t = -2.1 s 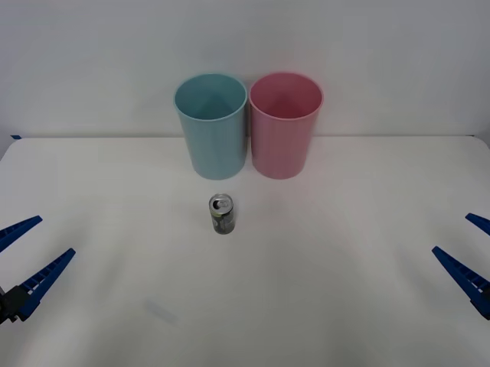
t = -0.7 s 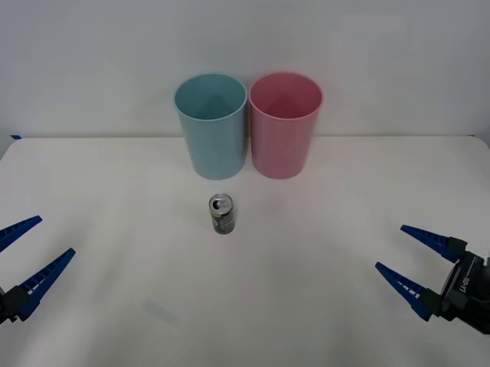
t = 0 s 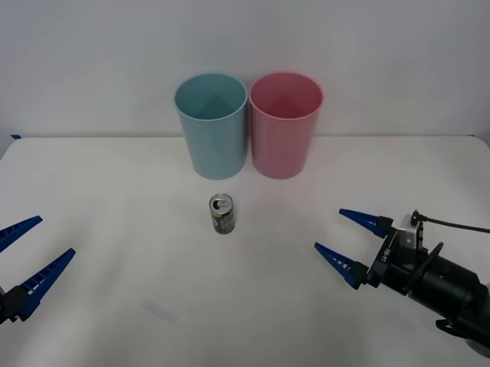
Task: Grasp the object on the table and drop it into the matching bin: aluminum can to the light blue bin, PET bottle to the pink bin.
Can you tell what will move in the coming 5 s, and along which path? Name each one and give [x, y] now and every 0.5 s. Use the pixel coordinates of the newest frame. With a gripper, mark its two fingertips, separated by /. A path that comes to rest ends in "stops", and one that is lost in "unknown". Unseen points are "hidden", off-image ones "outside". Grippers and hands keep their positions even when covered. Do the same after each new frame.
black aluminum soda can: [222, 213] [222, 213] [222, 213] [222, 213] [222, 213] [224, 211] [224, 210] [225, 209] [224, 206] [232, 199] [260, 190]
robot's right gripper: [317, 242]/[339, 212] [277, 237]/[304, 209] [245, 234]/[274, 207] [224, 230]/[254, 203] [216, 223]/[245, 198] [215, 218]/[245, 193] [213, 217]/[236, 197] [223, 207]/[225, 206] [221, 203]/[221, 203] [226, 199]/[226, 198] [257, 188]/[258, 188]

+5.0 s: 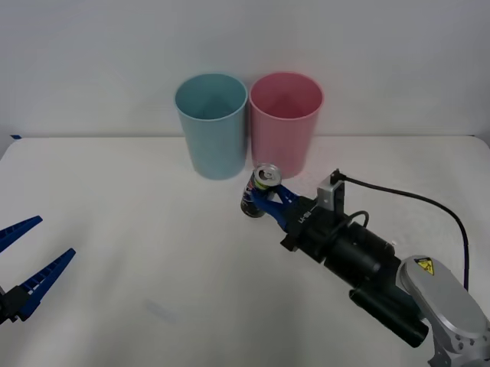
black aluminum soda can: [260, 190] [283, 157] [287, 109] [273, 63] [246, 43] [225, 45] hidden hidden hidden hidden hidden
robot's right gripper: [257, 188]/[258, 188] [281, 156]/[281, 155] [288, 106]/[289, 106] [273, 55]/[274, 55] [245, 36]/[246, 36] [221, 40]/[221, 40] [207, 45]/[230, 40] [203, 49]/[241, 38] [231, 68]/[268, 51] [272, 106]/[307, 82] [326, 167]/[351, 129]

